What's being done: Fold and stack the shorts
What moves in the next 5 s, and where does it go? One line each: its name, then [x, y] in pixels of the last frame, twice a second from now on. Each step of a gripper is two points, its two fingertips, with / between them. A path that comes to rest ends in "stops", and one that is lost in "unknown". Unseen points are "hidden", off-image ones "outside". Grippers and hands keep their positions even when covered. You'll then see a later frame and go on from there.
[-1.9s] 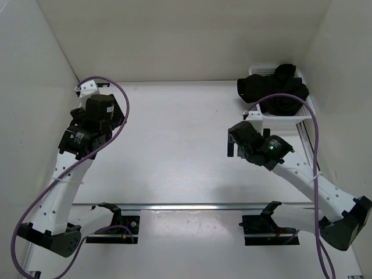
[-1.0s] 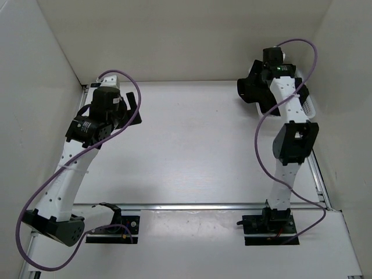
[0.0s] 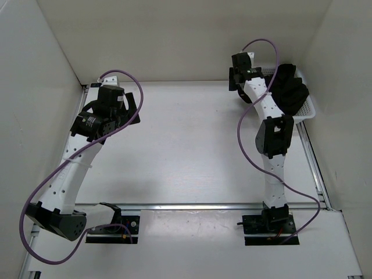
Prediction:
black shorts: [276, 91] [276, 91] [267, 82] [203, 109] [185, 149] [184, 152] [186, 148] [193, 135] [207, 128] [222, 129] [222, 128]
robot's left gripper: [113, 120]/[134, 115] [113, 121]/[134, 116] [103, 122]/[124, 115] [79, 120]/[99, 108] [115, 144]/[133, 136] [135, 179]/[150, 168] [138, 178]/[152, 166] [149, 171]/[165, 164] [171, 154]/[189, 152] [187, 127]/[201, 125] [197, 118]/[197, 118]
robot's right gripper: [238, 89]/[256, 89] [257, 92]/[262, 91] [250, 55]/[250, 55] [210, 56]/[210, 56] [220, 116]/[235, 119] [178, 166]/[193, 167] [178, 170]/[178, 170] [203, 112]/[203, 112] [217, 108]/[217, 108] [228, 103]/[228, 103] [226, 104]/[226, 104]

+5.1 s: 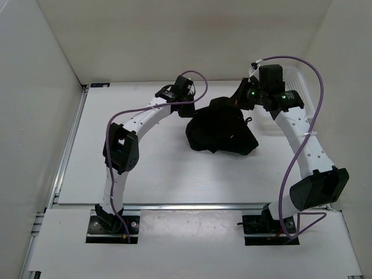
black shorts: [221, 128] [178, 78] [189, 135] [190, 137] [193, 137] [193, 131] [187, 111] [180, 116] [185, 129] stops
robot's left gripper: [195, 116]/[195, 116] [142, 63]/[147, 62] [146, 140]/[147, 140] [140, 159]/[155, 151] [150, 158]/[156, 154] [151, 153]/[151, 153] [128, 99]/[128, 99] [107, 121]/[119, 111] [128, 147]/[129, 147] [141, 138]/[150, 134] [154, 140]/[163, 137]
robot's right gripper: [226, 103]/[226, 103] [225, 74]/[225, 74] [234, 150]/[234, 150] [237, 146]/[237, 146] [239, 150]/[239, 150] [241, 149]/[241, 149] [237, 100]/[237, 100] [237, 114]/[239, 114] [246, 148]/[248, 149] [238, 161]/[243, 164] [239, 160]/[244, 163]

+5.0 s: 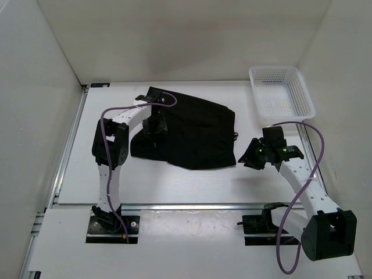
black shorts: [186, 131] [186, 131] [186, 131] [185, 129] [178, 100] [186, 125] [189, 139] [189, 141] [189, 141] [189, 141] [176, 141]
robot's left gripper: [153, 140]/[163, 137] [156, 136]/[156, 136] [150, 134]/[150, 134] [150, 135]/[150, 135] [125, 88]/[125, 88] [125, 154]/[132, 149] [129, 168]/[138, 161] [136, 155]/[144, 149] [141, 123]/[150, 118] [149, 122]/[153, 120] [134, 117]/[134, 117]
robot's right gripper: [239, 161]/[244, 164] [232, 157]/[242, 163] [223, 160]/[230, 166] [227, 161]/[229, 163] [230, 87]/[230, 87] [232, 138]/[233, 139] [240, 161]/[249, 168] [238, 155]/[246, 161] [239, 134]/[241, 135] [231, 113]/[239, 116] [230, 107]/[242, 110]

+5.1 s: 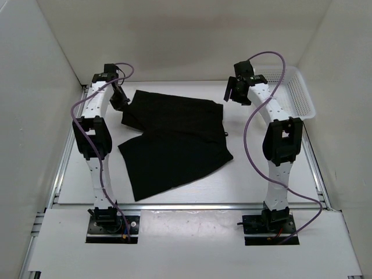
black shorts: [172, 141] [164, 141] [164, 141] [165, 140] [172, 135] [172, 132] [172, 132] [172, 132] [172, 131] [178, 132] [186, 135]
robot's left gripper: [127, 112]/[127, 112] [117, 120]/[124, 116] [114, 128]/[122, 123] [122, 127]/[122, 127] [124, 126]/[124, 126] [110, 122]/[122, 115] [123, 181]/[135, 172] [130, 185]/[139, 176] [136, 175]/[136, 175] [132, 169]/[132, 169] [131, 166]/[131, 166]
robot's right gripper: [228, 101]/[242, 104] [214, 107]/[227, 108] [206, 104]/[219, 105] [210, 104]/[210, 104] [223, 101]/[223, 101] [219, 91]/[232, 96] [225, 137]/[238, 142] [227, 147]/[237, 154] [218, 150]/[226, 158] [225, 158]/[225, 158] [240, 173]/[240, 173]

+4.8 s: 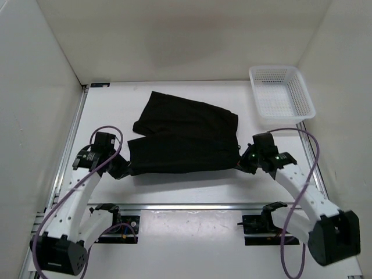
black shorts: [185, 136] [186, 134] [191, 129] [196, 125] [198, 126] [196, 126] [189, 127] [185, 133] [182, 141] [186, 158] [188, 163]
robot's left gripper: [132, 171]/[132, 171] [133, 130]/[133, 130] [147, 94]/[147, 94] [146, 101]/[156, 93] [140, 136]/[155, 128] [149, 143]/[149, 143] [137, 140]/[137, 140] [134, 139]/[134, 139] [129, 139]/[129, 139] [124, 160]/[138, 149] [123, 157]/[137, 147]
robot's right gripper: [234, 166]/[234, 166] [244, 157]/[244, 157] [244, 127]/[244, 127] [238, 104]/[253, 114] [239, 123]/[256, 133] [238, 137]/[253, 149] [227, 137]/[238, 150] [224, 137]/[224, 137] [227, 138]/[227, 138] [233, 159]/[248, 171] [237, 162]/[251, 173]

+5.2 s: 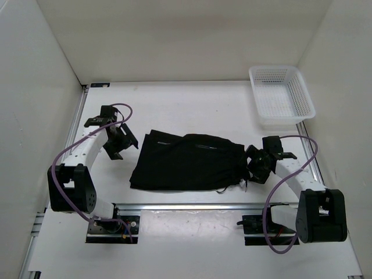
black shorts: [188, 163] [181, 160] [181, 160] [181, 160] [177, 158] [181, 155] [192, 150] [183, 151] [174, 155] stops
robot's left gripper: [123, 158]/[137, 148] [123, 160]/[137, 151] [123, 159]/[137, 150] [123, 159]/[137, 150] [123, 159]/[137, 150] [128, 157]/[132, 154] [139, 161]/[139, 161] [152, 158]/[152, 158] [144, 158]/[153, 153] [133, 136]/[135, 135] [150, 150]/[150, 150]
robot's right gripper: [235, 167]/[249, 179] [236, 167]/[236, 167] [233, 156]/[247, 167] [227, 163]/[238, 176] [224, 156]/[230, 165] [231, 154]/[231, 154] [242, 138]/[243, 138] [202, 125]/[202, 124] [154, 148]/[171, 140] [204, 154]/[206, 153] [189, 160]/[192, 160]

